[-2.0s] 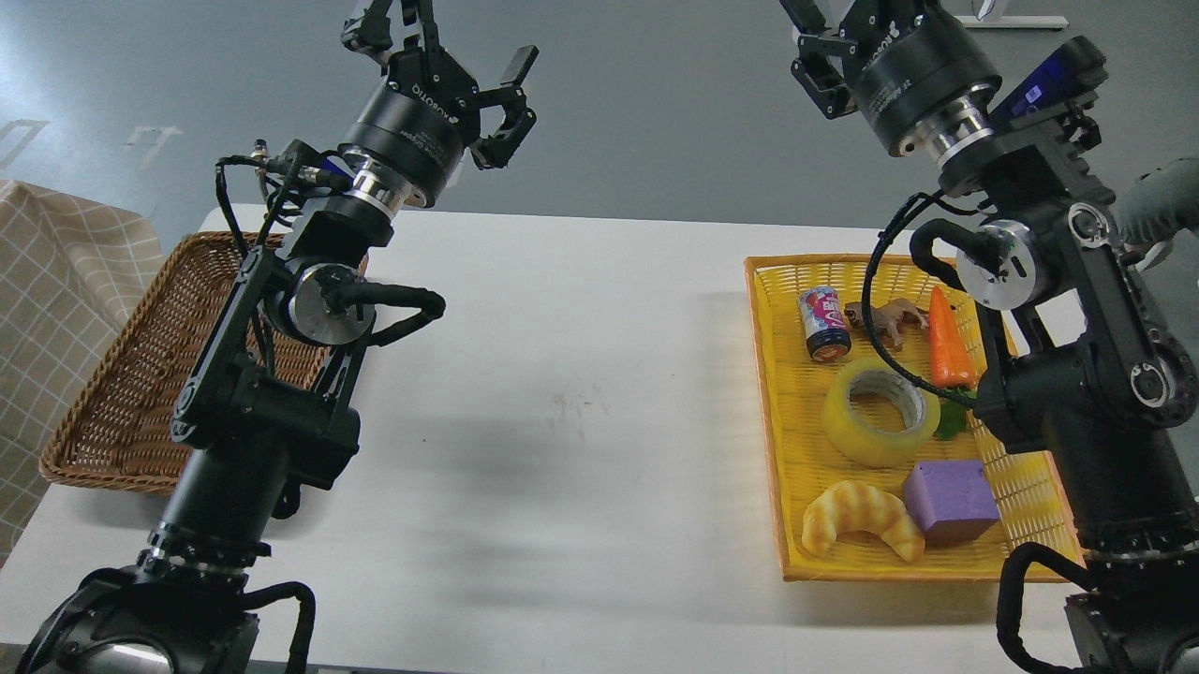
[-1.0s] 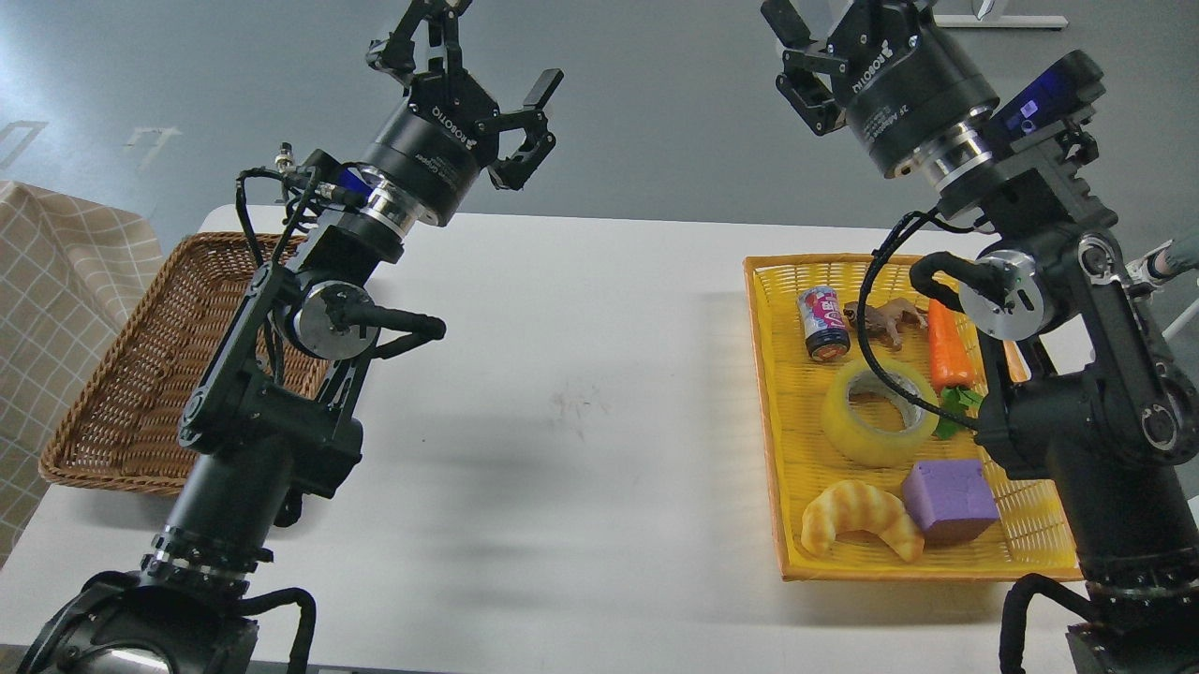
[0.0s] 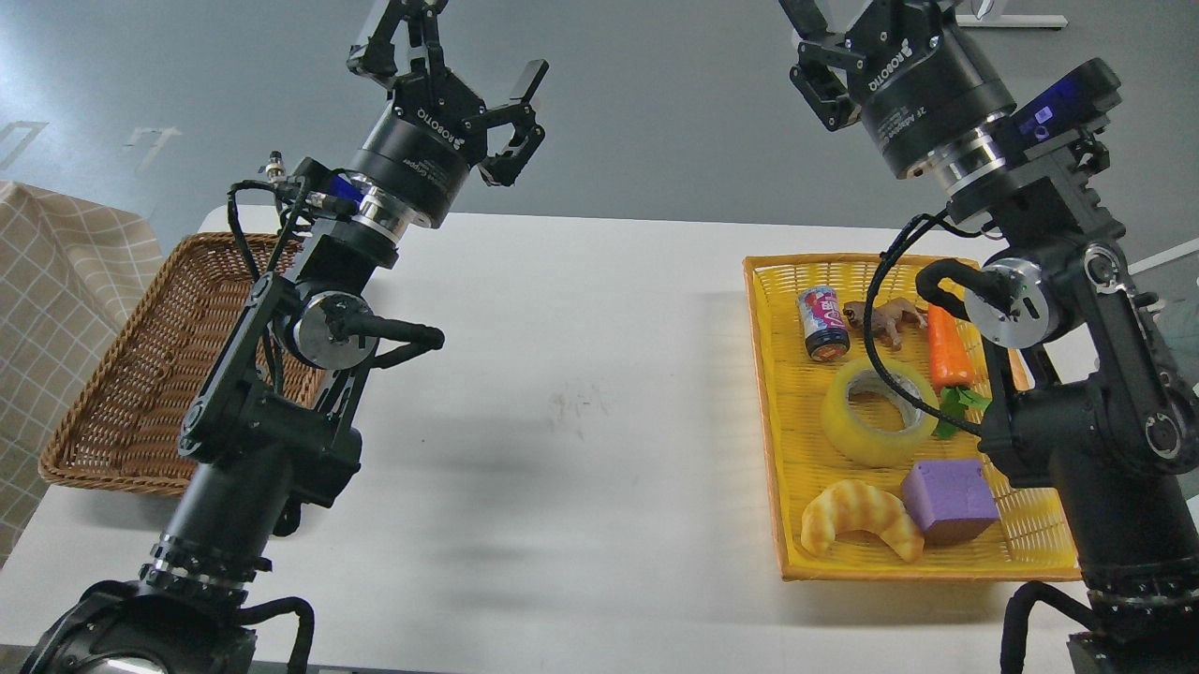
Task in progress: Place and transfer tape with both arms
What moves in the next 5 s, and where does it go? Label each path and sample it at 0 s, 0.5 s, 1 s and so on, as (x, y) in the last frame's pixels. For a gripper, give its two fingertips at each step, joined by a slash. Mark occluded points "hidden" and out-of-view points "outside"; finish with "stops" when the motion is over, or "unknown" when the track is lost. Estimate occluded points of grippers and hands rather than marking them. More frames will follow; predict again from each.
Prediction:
robot's right gripper: outside outside/(786, 2) outside outside outside outside outside/(851, 48) (883, 194)/(944, 203) (924, 320)/(993, 314) (941, 370)/(1008, 365) (916, 395)/(980, 390)

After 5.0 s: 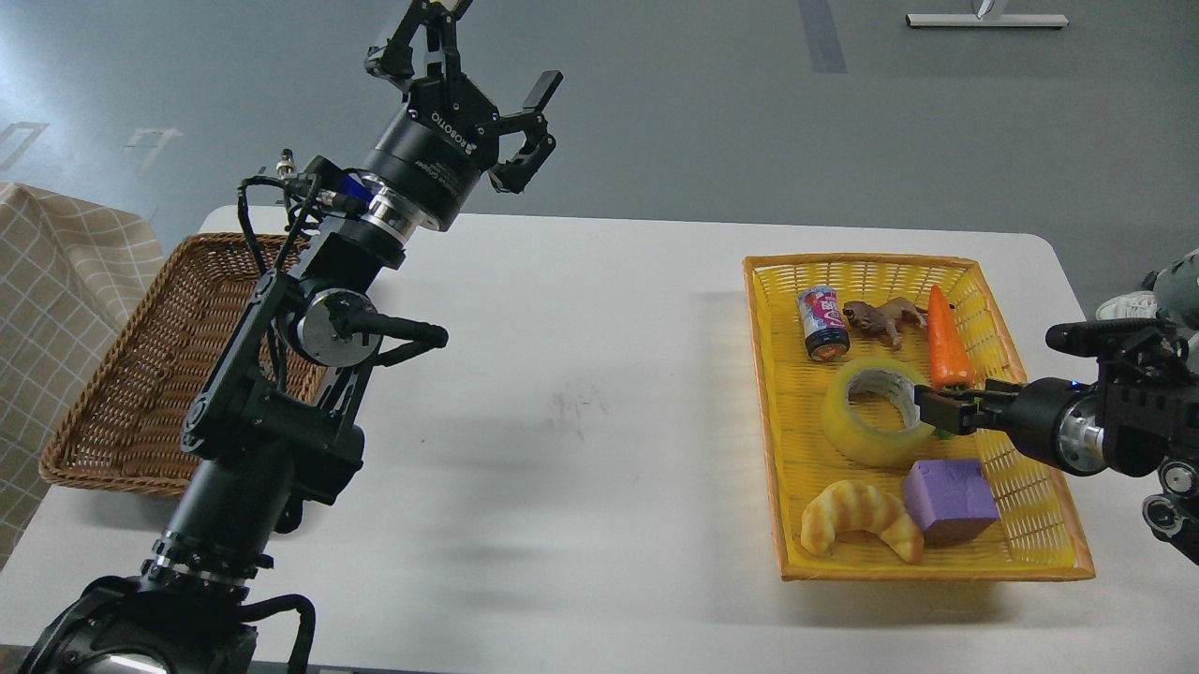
yellow tape roll: (881, 412) (881, 412) (881, 412) (880, 409) (880, 396) (879, 382) (837, 298) (639, 234) (590, 300) (585, 363) (595, 387)
robot's right gripper: (915, 395)/(979, 390) (890, 391)/(952, 385) (893, 399)/(939, 394) (890, 408)/(931, 404) (905, 413)/(926, 410) (908, 396)/(921, 395) (898, 278)/(909, 277) (678, 214)/(687, 212) (597, 308)/(605, 304) (606, 351)/(614, 347) (612, 370)/(623, 365)

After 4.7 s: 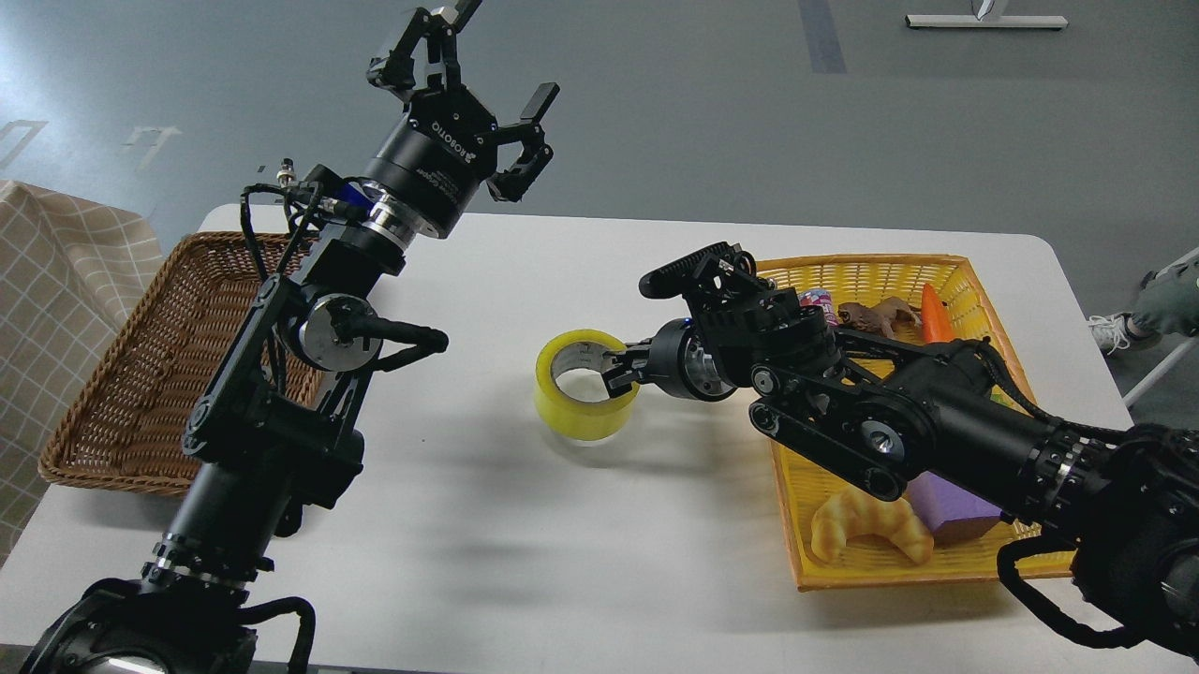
robot's left gripper: outside/(545, 79) outside/(545, 75) outside/(544, 77) outside/(545, 82) outside/(544, 83) (473, 0)/(544, 83) outside/(553, 82) outside/(540, 78) outside/(529, 72) outside/(530, 40) (640, 253)/(581, 238)
robot's right gripper: (610, 363)/(618, 359) (625, 374)/(640, 368) (629, 366)/(645, 361) (598, 368)/(640, 362) (554, 253)/(621, 261) (658, 53)/(693, 114) outside/(746, 44) outside outside outside outside

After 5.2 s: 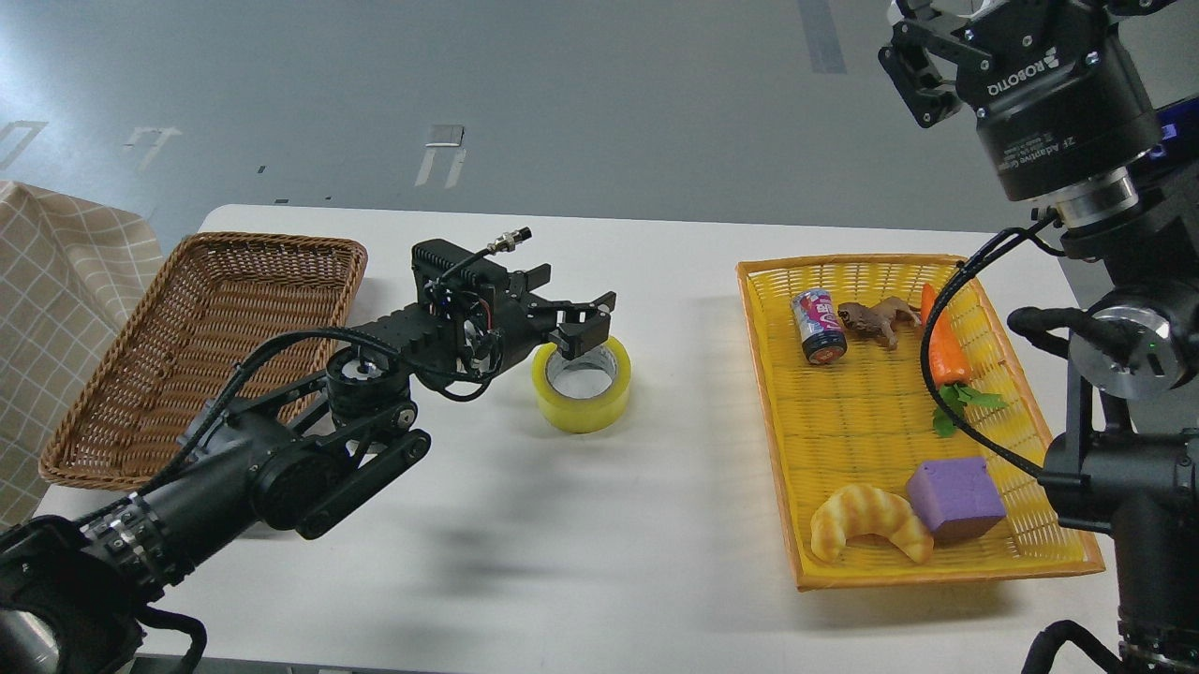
yellow tape roll: (581, 380) (577, 379) (570, 376) (564, 373) (563, 351) (540, 253) (395, 174) (243, 245) (216, 316) (230, 335) (243, 354)
robot's left gripper: (614, 299)/(554, 274) (607, 352)/(553, 317) (584, 359)/(542, 332) (538, 369)/(518, 356) (533, 363)/(528, 360) (526, 208)/(520, 205) (363, 133)/(357, 131) (194, 228)/(186, 225) (181, 298)/(171, 295) (217, 324)/(167, 313) (178, 295)/(110, 299)

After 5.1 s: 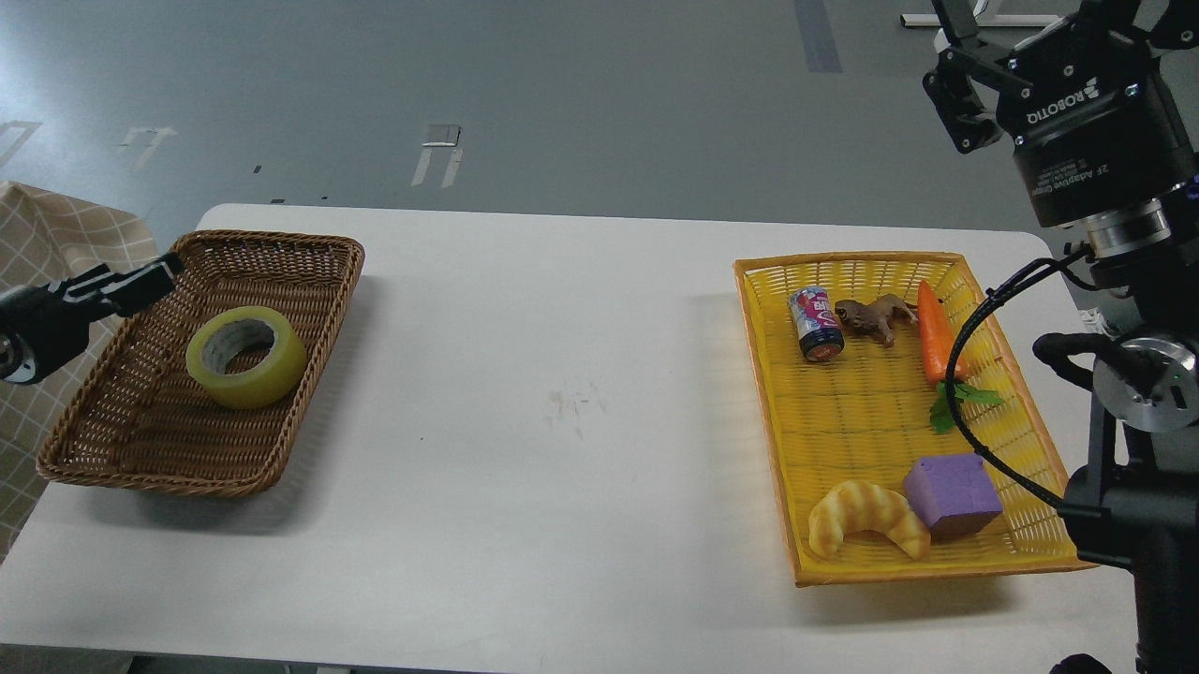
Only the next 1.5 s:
robot's left gripper: (173, 258)/(108, 270) outside/(287, 42) outside outside

